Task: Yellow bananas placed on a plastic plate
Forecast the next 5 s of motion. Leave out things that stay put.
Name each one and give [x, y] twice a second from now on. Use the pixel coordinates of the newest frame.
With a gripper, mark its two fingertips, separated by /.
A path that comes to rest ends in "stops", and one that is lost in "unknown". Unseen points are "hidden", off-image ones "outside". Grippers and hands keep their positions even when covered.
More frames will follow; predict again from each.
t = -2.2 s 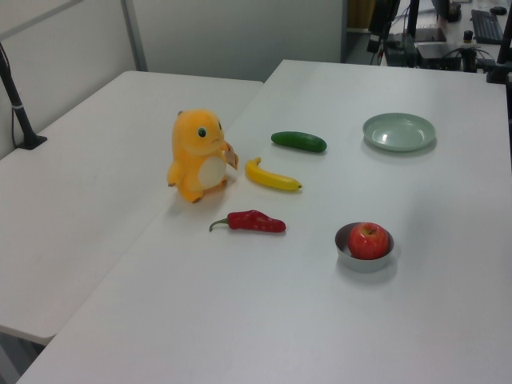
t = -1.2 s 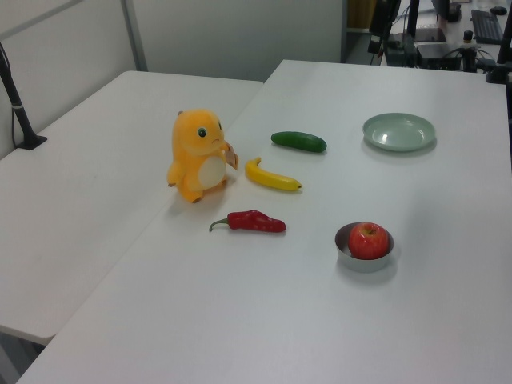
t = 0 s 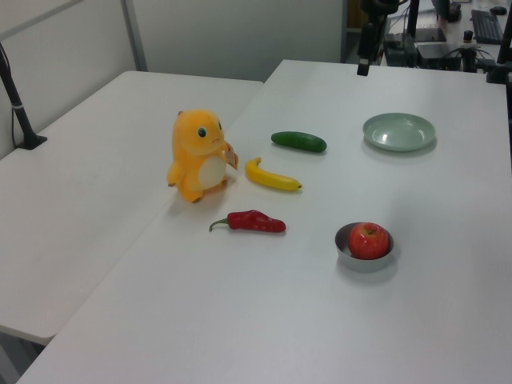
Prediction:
yellow banana: [271, 178] [271, 178] [271, 178] [271, 178] [271, 178] [271, 178] [271, 178] [271, 178] [269, 163] [283, 134] [328, 104]
gripper: [371, 62]/[362, 75] [342, 77]/[331, 90] [319, 110]/[307, 124] [293, 124]/[278, 137] [278, 138]/[262, 153] [273, 151]/[257, 165] [274, 165]/[259, 180] [272, 178]/[266, 185] [268, 172]/[263, 178] [281, 139]/[276, 144] [327, 106]/[321, 112]

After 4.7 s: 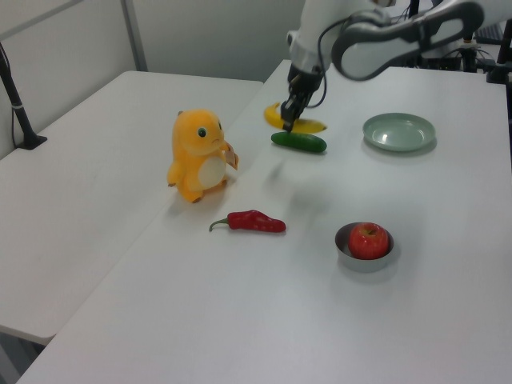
yellow banana: [293, 123] [342, 98] [375, 100] [390, 111] [394, 127] [394, 134] stops
gripper: [292, 125]/[287, 131] [343, 100]/[337, 105] [379, 102]/[372, 107] [392, 114]/[384, 118] [394, 124]/[386, 128] [400, 119]/[380, 130] [402, 105]/[379, 117] [399, 62]/[375, 70] [400, 38]/[376, 45] [400, 36]/[380, 41] [395, 48]/[387, 56]

